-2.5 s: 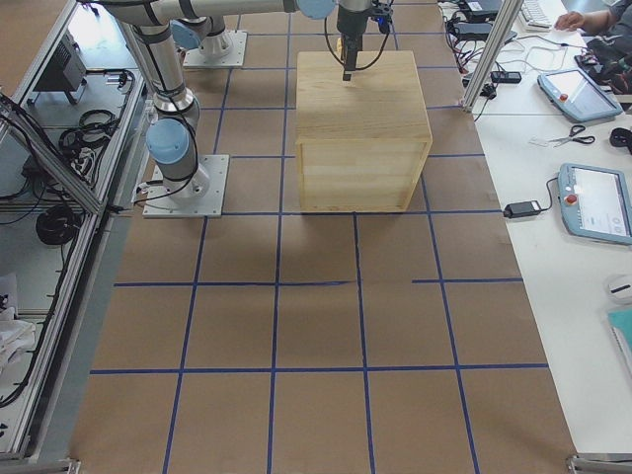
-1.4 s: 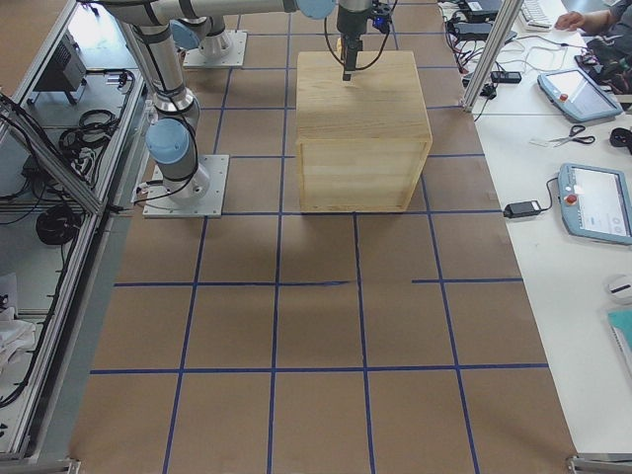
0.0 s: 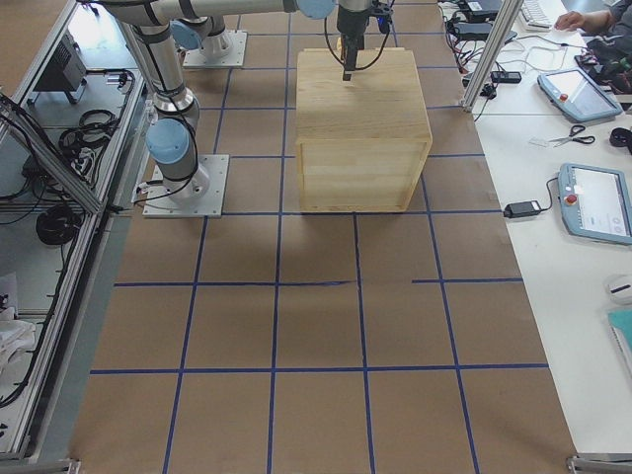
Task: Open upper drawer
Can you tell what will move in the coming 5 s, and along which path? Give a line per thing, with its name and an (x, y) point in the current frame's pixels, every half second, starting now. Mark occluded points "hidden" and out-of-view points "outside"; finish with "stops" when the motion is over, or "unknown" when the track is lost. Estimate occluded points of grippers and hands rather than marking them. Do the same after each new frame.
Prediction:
wooden upper drawer: (357, 89) (356, 83) (356, 77) (355, 72) (355, 68) (355, 63) (354, 59) (354, 55) stops

